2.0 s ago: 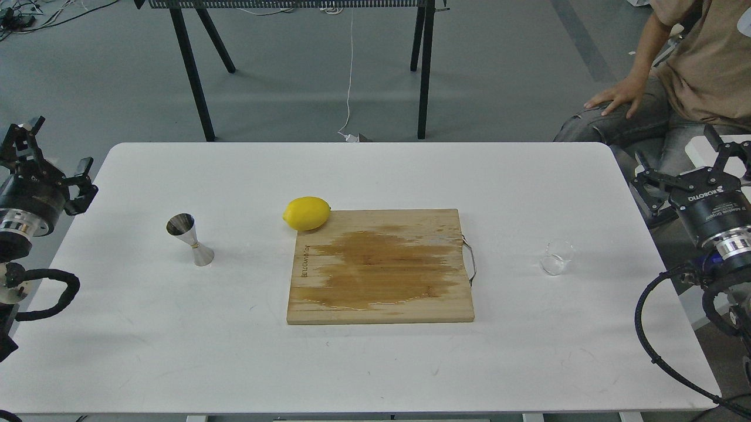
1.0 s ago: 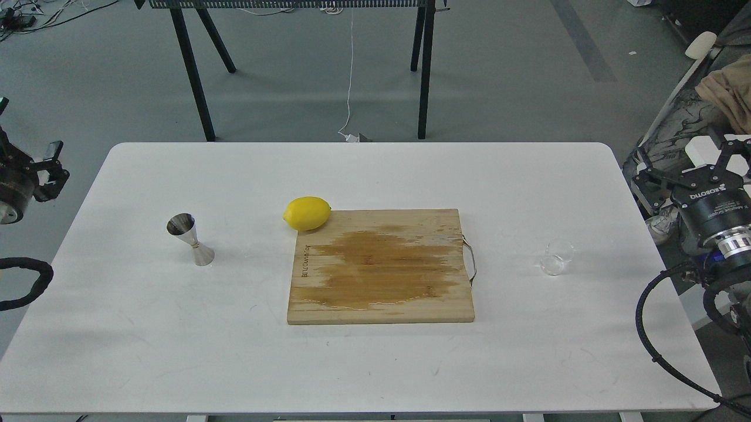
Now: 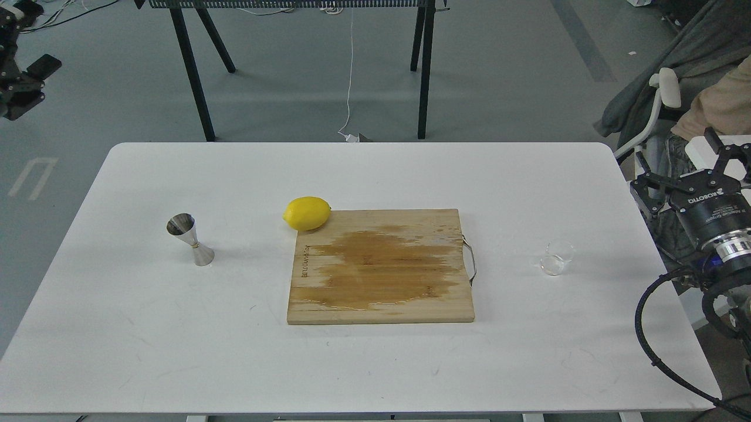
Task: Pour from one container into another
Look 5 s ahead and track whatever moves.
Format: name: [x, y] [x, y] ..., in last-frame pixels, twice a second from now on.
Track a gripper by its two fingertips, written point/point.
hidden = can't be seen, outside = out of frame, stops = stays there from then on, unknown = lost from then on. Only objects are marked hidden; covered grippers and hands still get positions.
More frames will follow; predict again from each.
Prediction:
robot's left gripper: [60, 15]/[66, 59] [160, 136]/[122, 129] [183, 187]/[145, 177] [181, 219]/[143, 213] [181, 243]/[144, 240] [202, 252]/[165, 251] [218, 248]/[181, 247] [223, 233]/[187, 233] [222, 238]/[192, 237] [212, 231]/[191, 230] [208, 233]/[197, 232]
robot's right gripper: [709, 129]/[644, 150] [709, 134]/[645, 154] [706, 142]/[643, 163] [706, 146]/[642, 166] [708, 144]/[644, 165] [711, 144]/[647, 165] stops

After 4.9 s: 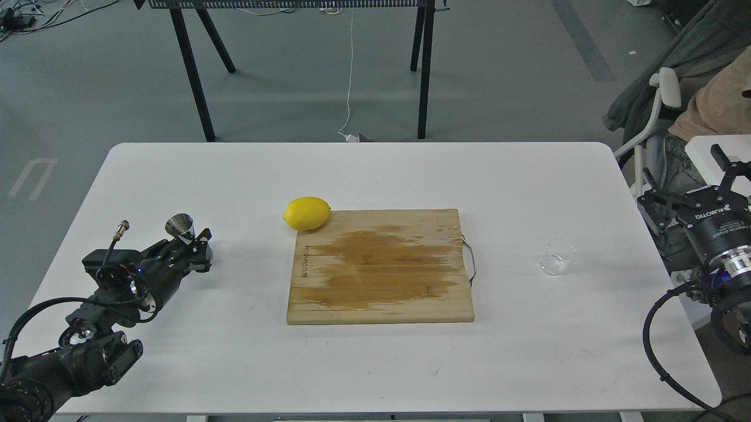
steel jigger: [189, 239] [185, 236] [189, 130] [352, 148] [391, 219] [375, 239] [366, 240] [366, 249] [365, 257] stops
robot's left gripper: [209, 233]/[197, 232] [202, 230]/[198, 230] [219, 112]/[214, 111] [377, 144]/[373, 142] [409, 219]/[406, 217] [397, 237]/[392, 234] [389, 238]/[382, 234] [390, 247]/[377, 239] [395, 258]/[366, 239] [396, 265]/[365, 245] [399, 268]/[368, 248]

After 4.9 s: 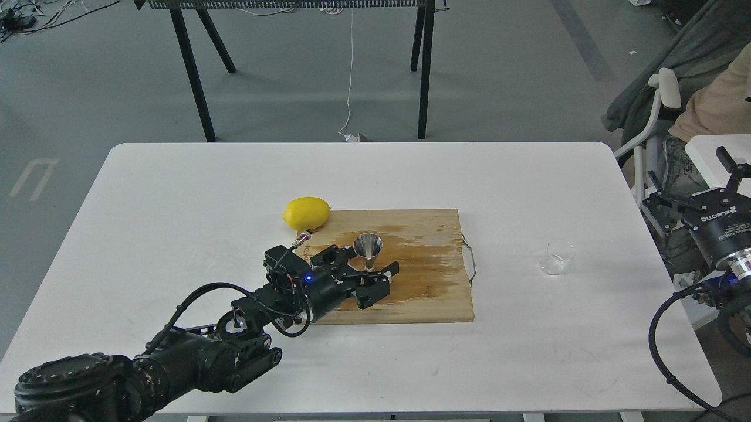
robot's left gripper: [398, 267]/[367, 247] [399, 268]/[368, 248] [387, 268]/[357, 249] [378, 274]/[348, 254] [372, 280]/[342, 260] [307, 258]/[278, 243] [266, 182]/[253, 205] [93, 103]/[127, 144] [84, 109]/[120, 149] [93, 115]/[128, 155] [98, 118]/[133, 157]
robot's right gripper: [721, 148]/[656, 169] [721, 147]/[656, 168] [721, 147]/[656, 168] [720, 148]/[655, 169] [721, 149]/[656, 170] [716, 151]/[651, 171] [703, 150]/[641, 171] [648, 139]/[590, 160] [660, 162]/[603, 170] [624, 226]/[575, 229] [621, 243]/[574, 246]

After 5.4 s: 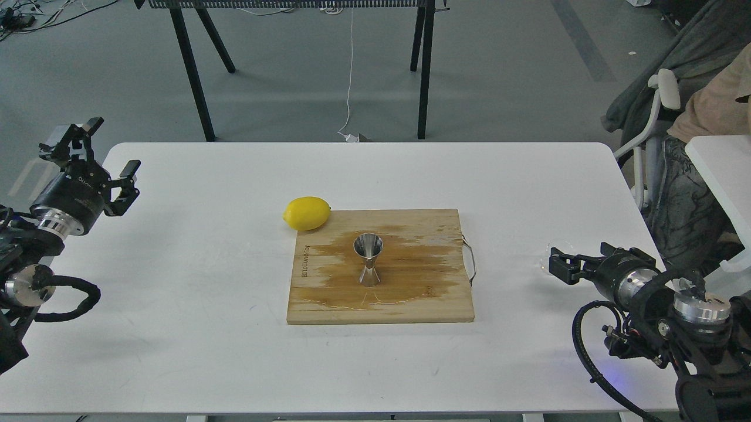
small clear glass cup: [556, 258] [556, 258] [556, 258] [556, 258] [556, 258] [556, 257] [554, 255] [551, 254] [545, 251] [521, 204] [444, 180]
robot's left gripper: [98, 122]/[133, 161] [97, 123]/[131, 162] [95, 124]/[130, 163] [94, 125]/[128, 163] [91, 127]/[125, 165] [90, 127]/[125, 166] [89, 127]/[123, 166] [84, 130]/[118, 169] [85, 131]/[119, 169] [85, 131]/[119, 169] [94, 132]/[128, 170]
robot's right gripper: [603, 245]/[557, 248] [592, 250]/[547, 255] [587, 247]/[542, 252] [573, 247]/[534, 252] [573, 247]/[536, 253] [569, 249]/[538, 253] [566, 246]/[540, 250] [563, 247]/[540, 250] [557, 246]/[534, 251] [527, 187]/[504, 200] [447, 146]/[430, 168]

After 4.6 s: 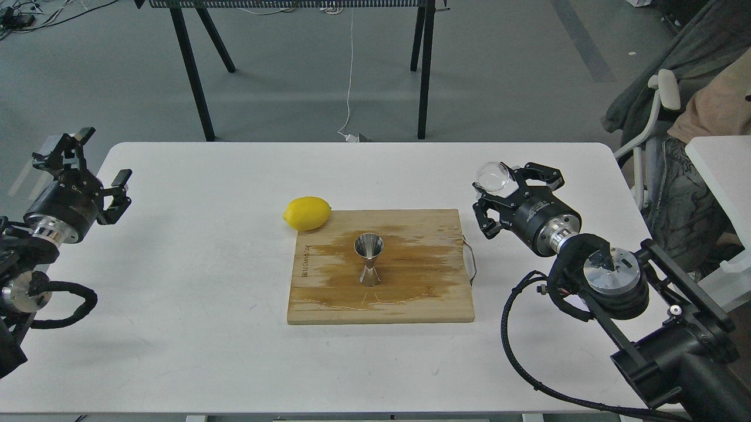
small clear glass cup: [494, 182] [424, 179] [393, 196] [380, 212] [374, 219] stops
robot's right gripper: [508, 169]/[486, 184] [423, 150]/[410, 175] [390, 174]/[384, 200] [372, 189]/[371, 214] [366, 198]/[369, 222] [362, 197]/[367, 220] [363, 199]/[369, 221] [362, 205]/[369, 225] stops

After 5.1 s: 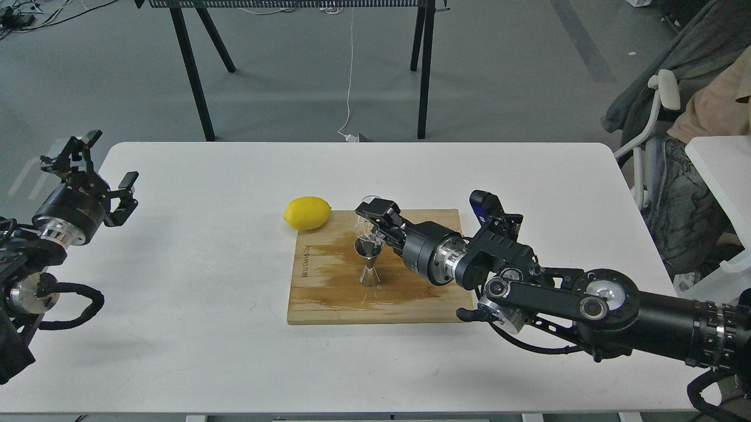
small clear glass cup: [371, 219] [371, 217] [372, 215] [371, 218] [370, 215] [371, 218] [368, 213] [390, 182] [553, 175] [580, 237] [575, 256]
robot's right gripper: [359, 209]/[371, 225] [359, 208]/[372, 223] [360, 207]/[374, 221] [359, 209]/[374, 223] [357, 207]/[372, 220] [358, 212]/[374, 224] [356, 207]/[372, 219] [389, 158]/[390, 182] [561, 157]/[537, 172] [591, 230]/[567, 235] [587, 246]/[563, 251]

